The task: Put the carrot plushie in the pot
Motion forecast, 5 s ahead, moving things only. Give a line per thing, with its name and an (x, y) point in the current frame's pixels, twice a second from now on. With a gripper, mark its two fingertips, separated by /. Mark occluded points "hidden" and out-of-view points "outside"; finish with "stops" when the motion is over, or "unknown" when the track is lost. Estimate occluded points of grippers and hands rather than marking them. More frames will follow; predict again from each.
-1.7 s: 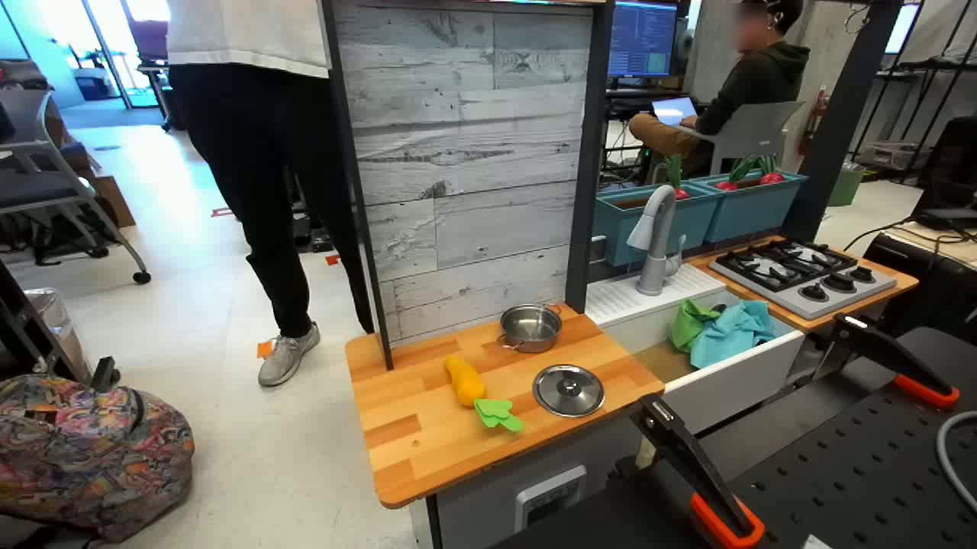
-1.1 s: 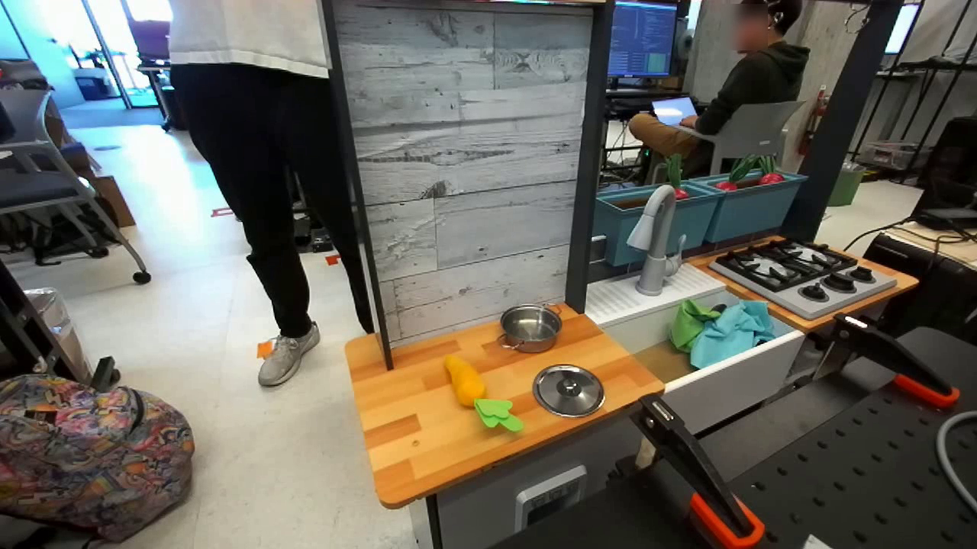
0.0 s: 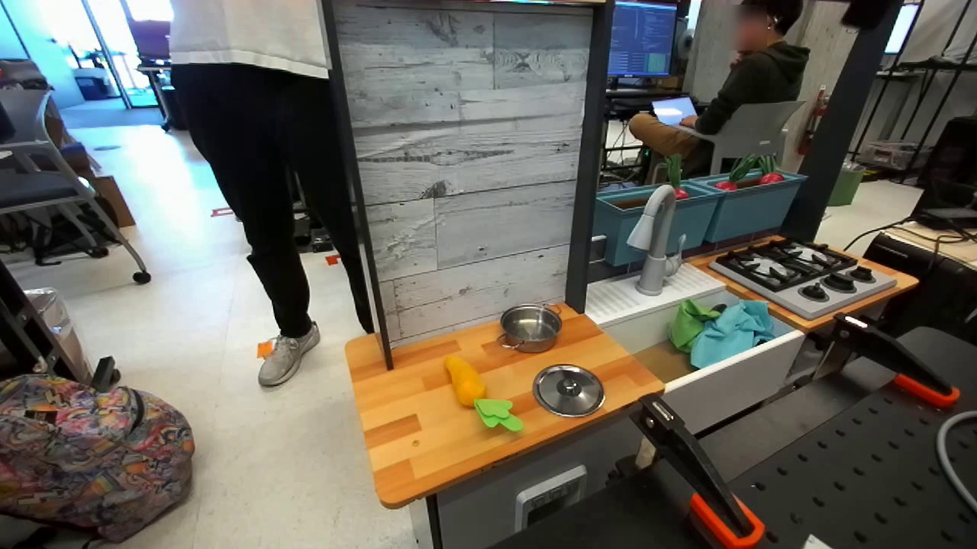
gripper: (851, 29)/(773, 18) (714, 244)/(633, 257) (695, 398)/(609, 423) (690, 381)/(604, 403) (690, 381)/(604, 403) (690, 381)/(604, 403) (690, 381)/(604, 403) (690, 381)/(604, 403) (684, 377)/(598, 397) (613, 332)/(530, 337) (567, 322)/(494, 320)

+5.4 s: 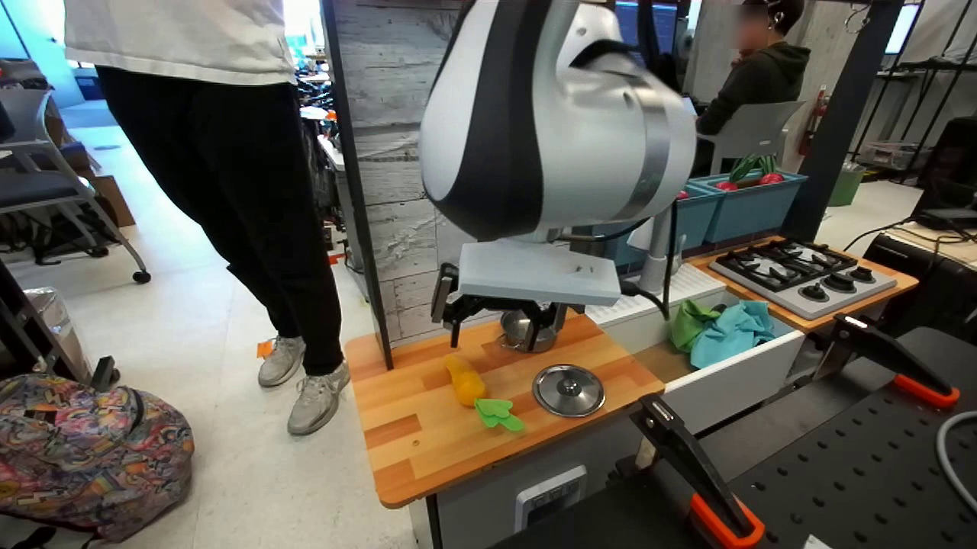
orange carrot plushie with green leaves: (478, 393) (478, 393) (473, 401) (477, 382) (488, 344) (535, 307) (556, 310) (547, 320) (530, 331) stops
gripper: (526, 343)/(458, 341) (495, 373)/(430, 372) (484, 389)/(444, 389) (458, 396)/(449, 396) (470, 343)/(462, 343) (527, 296)/(520, 295) (551, 301)/(544, 299) (545, 311)/(538, 309) (531, 324)/(521, 322) (534, 321)/(495, 310) (518, 298)/(459, 280)

